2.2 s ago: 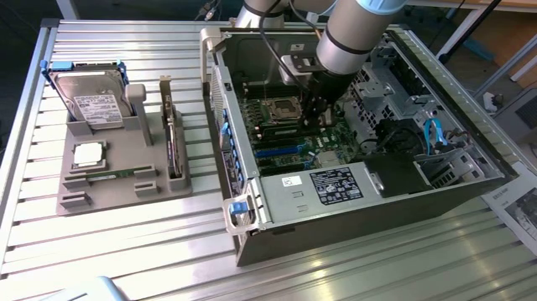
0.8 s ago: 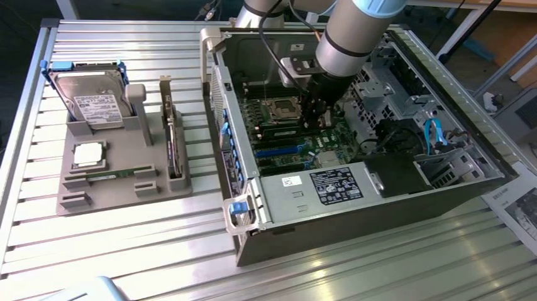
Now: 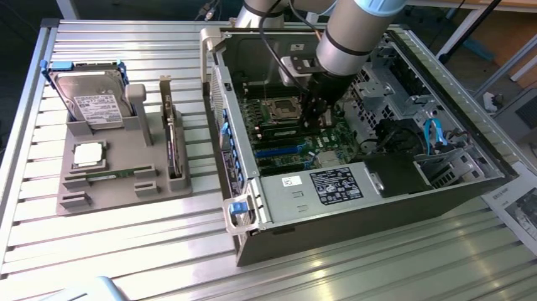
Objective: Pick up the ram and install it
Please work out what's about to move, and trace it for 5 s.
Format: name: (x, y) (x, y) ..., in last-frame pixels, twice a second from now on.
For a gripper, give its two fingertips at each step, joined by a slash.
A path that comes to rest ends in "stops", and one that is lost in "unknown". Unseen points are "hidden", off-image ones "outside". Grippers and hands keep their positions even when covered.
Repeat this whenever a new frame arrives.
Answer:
black robot gripper: (305, 126)/(304, 122) (307, 123)/(305, 119) (310, 118)/(308, 113) (312, 111)/(310, 107) (314, 105)/(312, 101) (316, 102)/(313, 97) (318, 99)/(314, 95) stops

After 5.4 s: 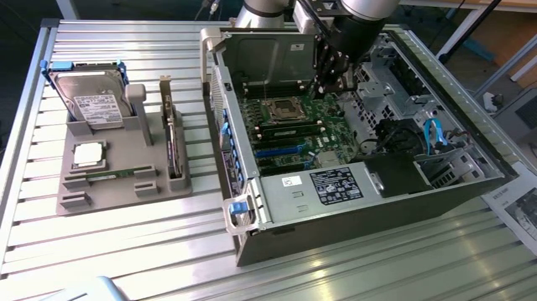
black robot gripper: (318, 96)/(316, 93) (318, 96)/(316, 93) (321, 96)/(319, 92) (326, 95)/(324, 92) (333, 95)/(332, 91) (339, 94)/(337, 91) (340, 94)/(338, 91) (340, 94)/(338, 91) (339, 96)/(337, 93) (338, 99)/(336, 95) (336, 103)/(334, 100)

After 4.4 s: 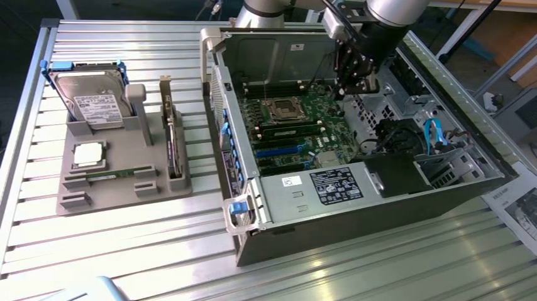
black robot gripper: (338, 98)/(336, 94) (336, 102)/(335, 99) (334, 106)/(333, 103) (332, 109)/(331, 106) (332, 110)/(330, 107) (332, 110)/(330, 106) (332, 109)/(331, 106) (333, 109)/(331, 106) (332, 110)/(331, 107) (331, 113)/(329, 110) (329, 116)/(328, 113)

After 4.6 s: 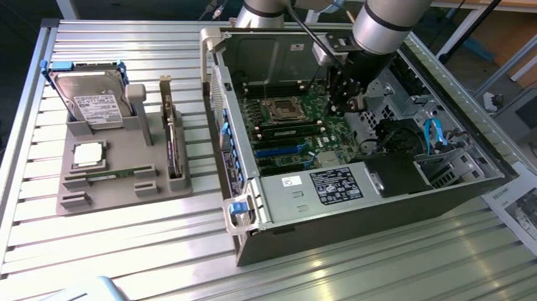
black robot gripper: (331, 114)/(329, 110) (329, 117)/(327, 114) (327, 120)/(326, 117) (326, 123)/(324, 119) (325, 125)/(324, 121) stops

